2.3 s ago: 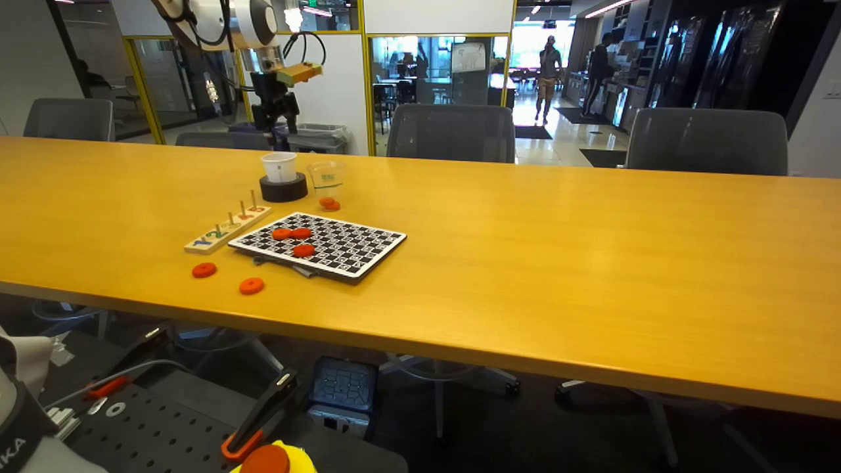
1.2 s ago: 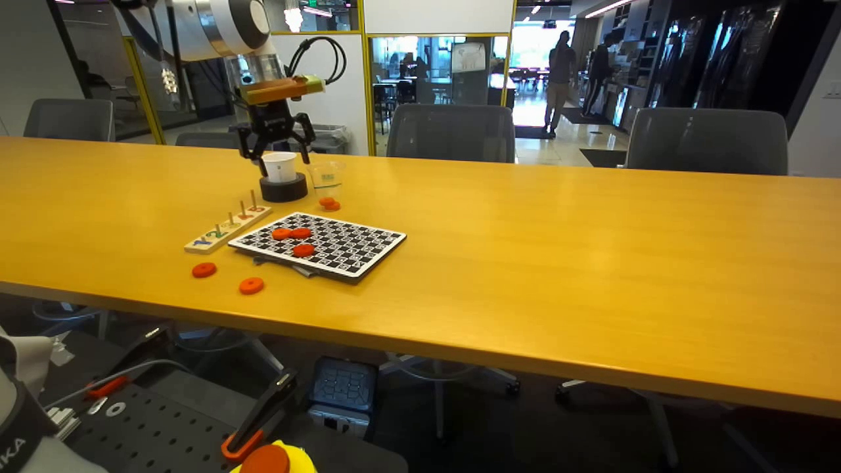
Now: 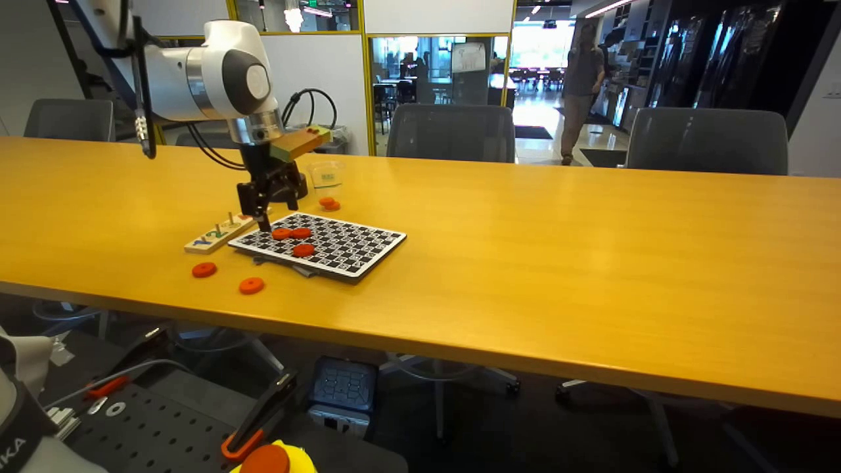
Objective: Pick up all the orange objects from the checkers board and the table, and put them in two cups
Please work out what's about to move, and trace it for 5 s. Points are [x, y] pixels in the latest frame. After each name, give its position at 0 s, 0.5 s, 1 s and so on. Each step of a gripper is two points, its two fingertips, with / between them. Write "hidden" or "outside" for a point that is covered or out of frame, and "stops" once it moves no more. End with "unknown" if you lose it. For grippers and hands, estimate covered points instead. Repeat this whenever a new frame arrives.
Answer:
orange disc: [281, 234] [281, 234] [281, 234] [281, 234] [281, 234] [283, 233] [287, 229] [297, 205] [311, 167] [317, 155] [324, 164]
gripper: [292, 210]/[267, 229] [288, 220]/[266, 239] [290, 222]/[270, 241] [292, 221]/[271, 239] [294, 224]/[272, 240] [293, 228]/[276, 242] [291, 230]/[281, 237] [304, 204]/[294, 211] [317, 166]/[308, 172] [322, 155]/[315, 159] [328, 158]/[321, 163]

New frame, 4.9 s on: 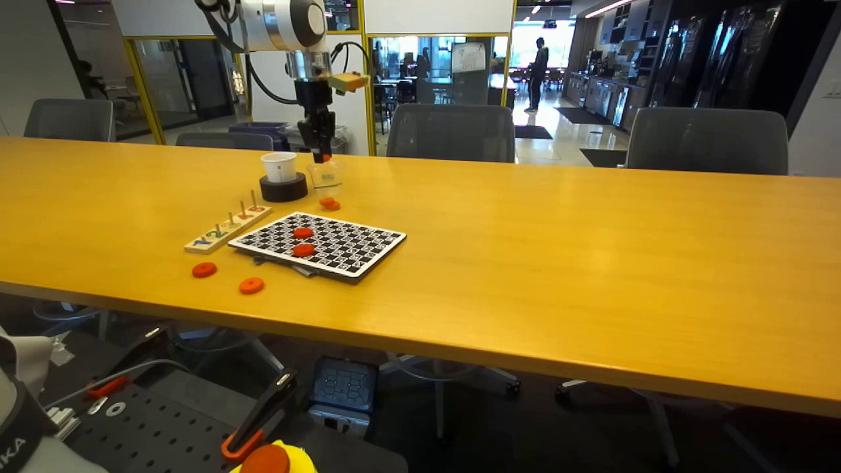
orange disc: [323, 158] [330, 200] stops
orange disc: [304, 233] [304, 233] [304, 233] [304, 233] [304, 233] [304, 233] [304, 233] [304, 233] [304, 233] [307, 227] [308, 203]
gripper: [327, 158]/[321, 163] [336, 155]/[322, 164] [342, 149]/[319, 159] [330, 158]/[294, 168] [324, 194]/[282, 201] [331, 215]/[288, 219] [332, 228]/[290, 232] [331, 231]/[289, 234] [323, 231]/[295, 233] [316, 231]/[298, 232] [322, 199]/[305, 202]

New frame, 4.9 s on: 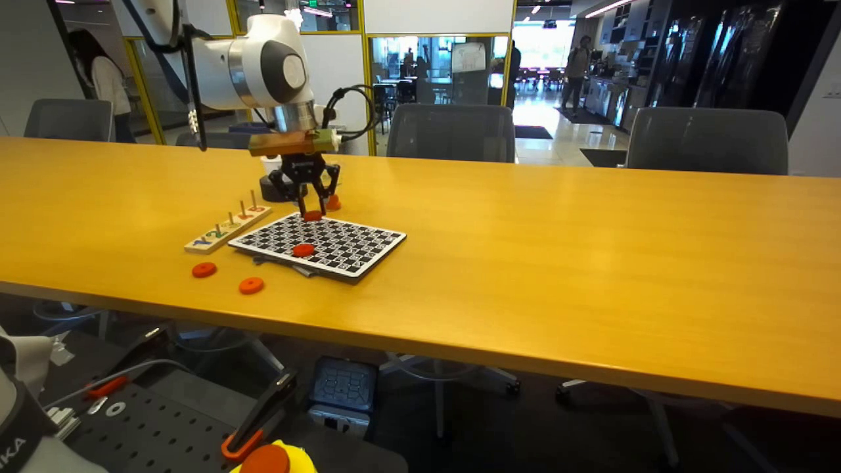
orange disc: [313, 215] [294, 170] [270, 152] [267, 146] [273, 147] [277, 148] hidden hidden hidden hidden hidden
gripper: [323, 212]/[305, 215] [302, 167]/[285, 170] [277, 147]/[261, 151] [274, 144]/[259, 148] [280, 145]/[266, 149] [285, 147]/[271, 151] [290, 137]/[260, 147] [305, 132]/[273, 142] [336, 146]/[301, 155] [341, 182]/[302, 190] [329, 209]/[288, 214]

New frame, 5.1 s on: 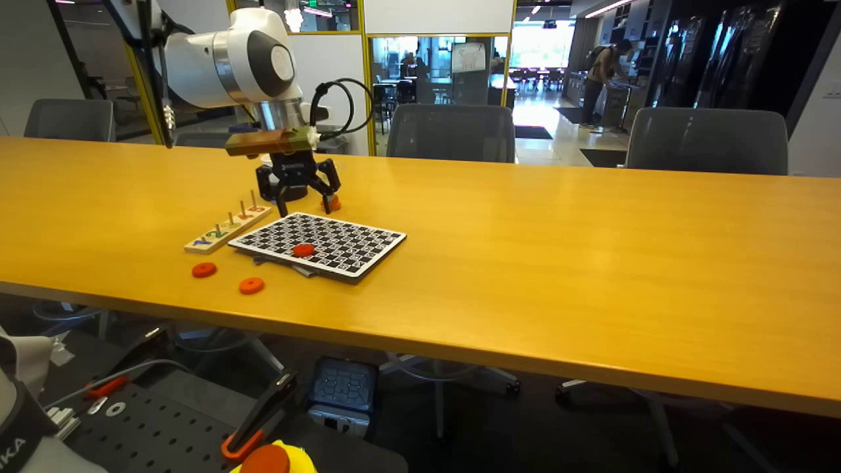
orange disc: [304, 250] [304, 250] [304, 250] [304, 250] [304, 244] [304, 229] [291, 188] [274, 156] [274, 151] stops
gripper: [327, 212]/[286, 216] [320, 234]/[280, 231] [320, 250]/[282, 241] [318, 254]/[283, 245] [313, 253]/[296, 248] [314, 240]/[297, 237] [304, 183]/[287, 184] [284, 156]/[267, 159] [283, 148]/[268, 151] stops

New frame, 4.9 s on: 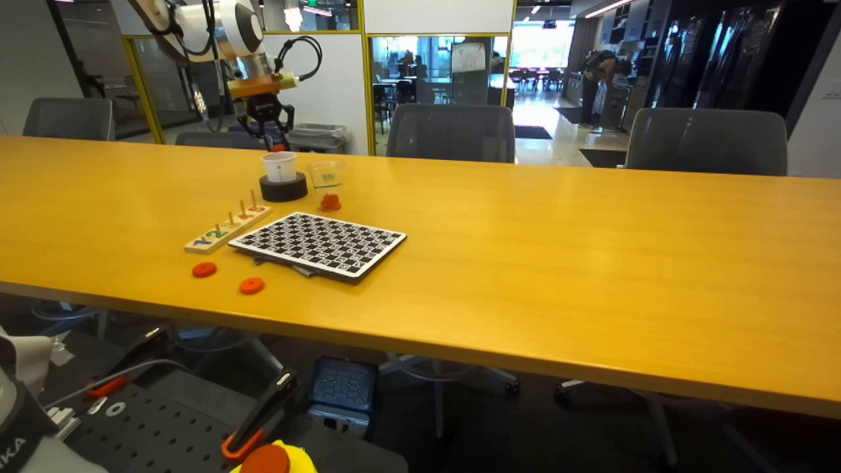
gripper: [286, 147]/[272, 150] [289, 147]/[269, 152] [294, 143]/[261, 150] [293, 143]/[258, 151] [291, 158]/[253, 167] [285, 186]/[246, 193] [286, 194]/[247, 200] [284, 207]/[244, 212] [282, 220]/[242, 222] [270, 232]/[230, 231] [252, 238]/[211, 236]

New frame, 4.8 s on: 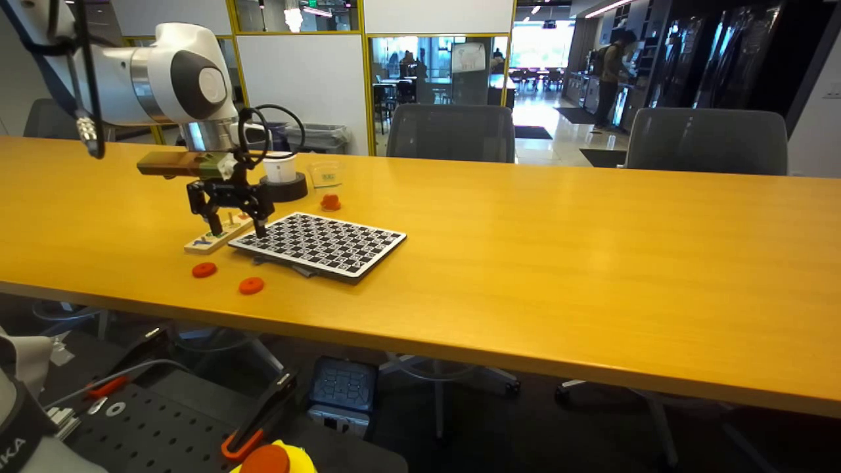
orange disc: [204, 269] [204, 269] [204, 269] [204, 269] [203, 269] [200, 267] [214, 238] [242, 176] [268, 149] [280, 146] [273, 143]
gripper: [260, 235]/[219, 234] [239, 247]/[198, 244] [227, 260]/[186, 255] [222, 265]/[181, 259] [218, 267]/[187, 261] [212, 267]/[194, 264] [225, 241]/[207, 240] [255, 163]/[237, 164] [281, 147]/[264, 149] [291, 143]/[275, 145] [282, 142]/[266, 144]

